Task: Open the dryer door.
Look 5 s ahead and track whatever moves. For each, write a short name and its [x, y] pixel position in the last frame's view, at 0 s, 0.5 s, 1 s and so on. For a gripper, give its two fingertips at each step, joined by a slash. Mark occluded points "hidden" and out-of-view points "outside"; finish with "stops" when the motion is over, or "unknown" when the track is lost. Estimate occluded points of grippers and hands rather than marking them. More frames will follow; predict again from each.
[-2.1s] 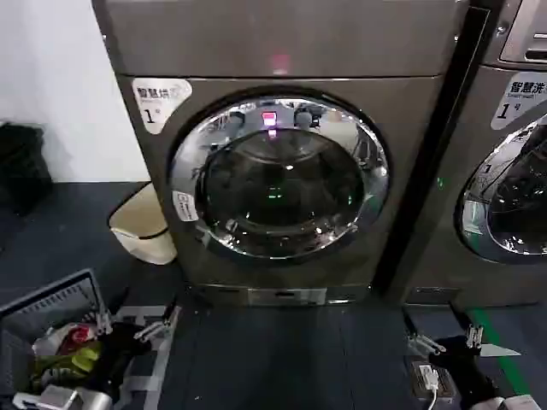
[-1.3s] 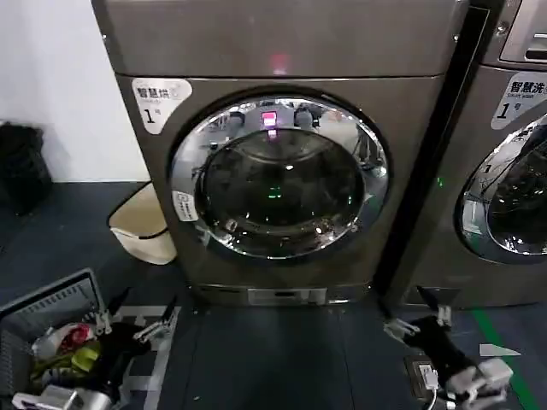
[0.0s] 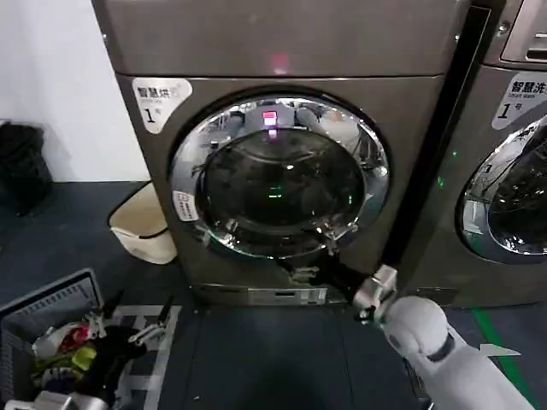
round chrome and glass dryer door: [279, 178] [279, 178] [279, 178] [279, 178] [279, 178] [278, 178] [277, 179] [275, 181] [273, 186] [270, 195] [271, 213]
robot's left gripper: [125, 275]/[165, 279] [123, 274]/[163, 278] [121, 274]/[162, 277] [119, 271]/[161, 274] [119, 268]/[160, 271] [118, 266]/[159, 270] [115, 264]/[157, 268] [101, 254]/[142, 257] [87, 233]/[126, 236] [86, 216]/[123, 220] [107, 215]/[142, 222]
robot's right gripper: [253, 237]/[276, 214] [227, 229]/[248, 206] [201, 227]/[222, 203] [181, 226]/[201, 201] [170, 224]/[190, 200] [167, 221]/[187, 198] [156, 221]/[176, 197] [146, 233]/[165, 208] [139, 246]/[157, 220] [138, 278]/[150, 245] [154, 330]/[157, 286]

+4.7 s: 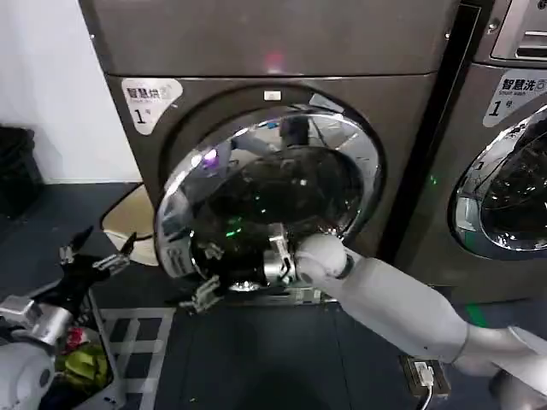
round chrome and glass dryer door: [268, 199] [273, 223] [287, 238] [301, 252] [312, 259] [324, 266] [349, 274] [399, 280] [445, 278] [470, 272] [487, 262]
robot's left gripper: [90, 213]/[126, 218] [120, 218]/[153, 226] [152, 218]/[183, 233] [198, 227]/[224, 254] [229, 240]/[250, 273] [259, 252]/[278, 291] [290, 257]/[307, 298] [332, 262]/[348, 307] [386, 266]/[400, 314] [420, 269]/[433, 316] [449, 255]/[463, 301]
robot's right gripper: [141, 298]/[151, 261] [169, 350]/[166, 304] [216, 400]/[199, 347] outside/[232, 369] outside/[271, 368] outside/[321, 361] [413, 340]/[411, 304] outside outside outside/[527, 195] outside

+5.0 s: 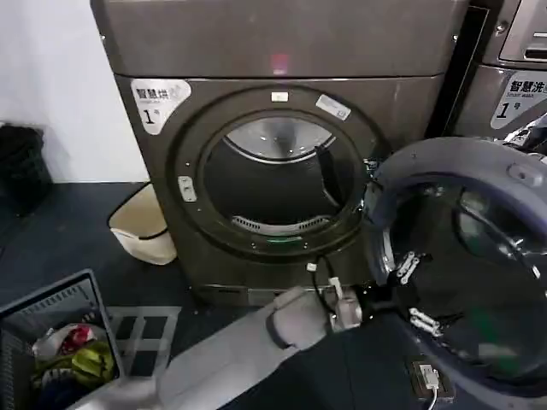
round chrome and glass dryer door: [487, 262] [496, 242] [497, 234] [497, 229] stops
robot's left gripper: [449, 255]/[463, 301] [467, 223]/[481, 264] [463, 203]/[480, 241] [454, 197]/[472, 232] [454, 202]/[472, 238] [454, 220]/[472, 259] [396, 240]/[413, 281] [310, 274]/[327, 313] [229, 285]/[247, 316] [166, 294]/[186, 317] [122, 306]/[146, 321]

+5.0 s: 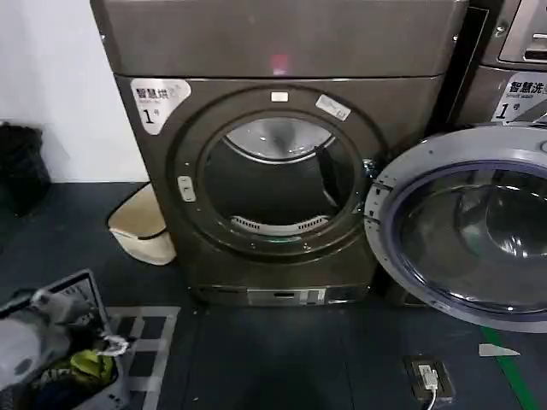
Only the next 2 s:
robot's left gripper: [122, 306]/[146, 321] [42, 336]/[76, 333] [29, 343]/[64, 336] [27, 347]/[63, 341] [25, 350]/[61, 343]

